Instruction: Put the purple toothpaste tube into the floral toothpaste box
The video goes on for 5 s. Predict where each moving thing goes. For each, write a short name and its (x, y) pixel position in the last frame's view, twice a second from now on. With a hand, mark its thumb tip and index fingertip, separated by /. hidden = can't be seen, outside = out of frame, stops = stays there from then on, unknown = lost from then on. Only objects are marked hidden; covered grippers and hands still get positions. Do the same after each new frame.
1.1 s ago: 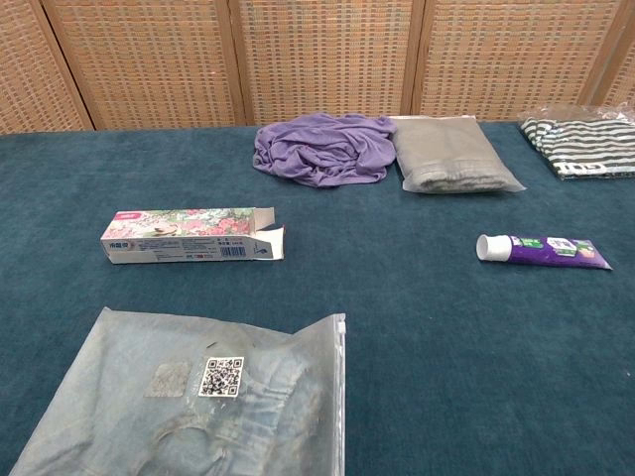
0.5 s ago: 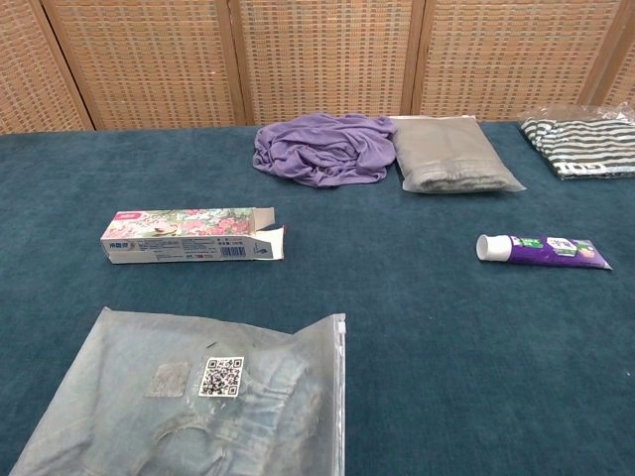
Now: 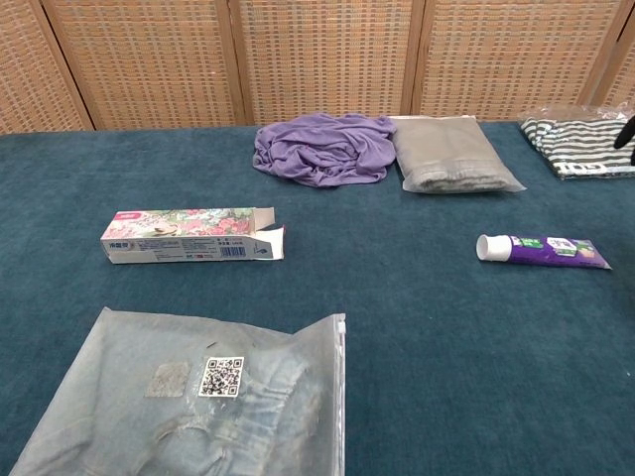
purple toothpaste tube: (543, 251) (543, 251) (543, 251) (543, 251) (549, 246) (571, 221) (599, 178) (603, 178) (610, 148) (605, 58) (561, 4)
floral toothpaste box: (189, 236) (189, 236) (189, 236) (189, 236) (189, 236) (189, 236) (189, 236) (189, 236) (194, 226) (260, 173) (339, 130)
left robot hand: outside outside outside outside outside outside (81, 223)/(136, 129) (185, 253)/(231, 176) (190, 249)/(215, 195) (253, 202)/(262, 144) (326, 166)/(331, 103)
right robot hand: (633, 196)/(616, 147) (573, 237)/(558, 194) (557, 256)/(542, 218) (545, 263)/(533, 229) (542, 258)/(532, 228) (560, 230)/(554, 203) (592, 188)/(583, 159) (598, 189)/(587, 159) (609, 163)/(597, 131) (611, 75)/(598, 46) outside

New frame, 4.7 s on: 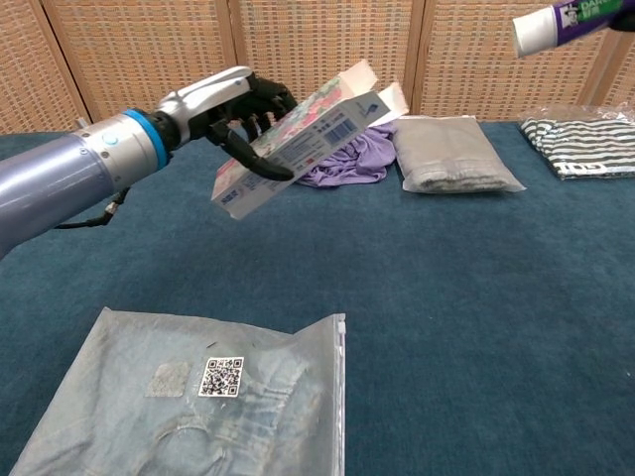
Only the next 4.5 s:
purple toothpaste tube: (599, 9) (536, 0) (518, 12) (503, 21) (482, 26) hidden hidden hidden hidden hidden
floral toothpaste box: (302, 142) (364, 122) (381, 119) (394, 114) (402, 102) (394, 86) (312, 129) (231, 198) (218, 255) (218, 254)
left robot hand: (291, 176)/(297, 113) (350, 160)/(354, 96) (368, 158)/(371, 94) (381, 153)/(384, 88) (389, 141)/(387, 79) (384, 125)/(378, 64) (302, 163)/(310, 102) (220, 226)/(241, 168) (199, 260)/(240, 176) (72, 219)/(108, 104)
right robot hand: (609, 26)/(595, 0) outside (529, 28)/(501, 0) (519, 32)/(489, 7) outside outside outside outside outside outside

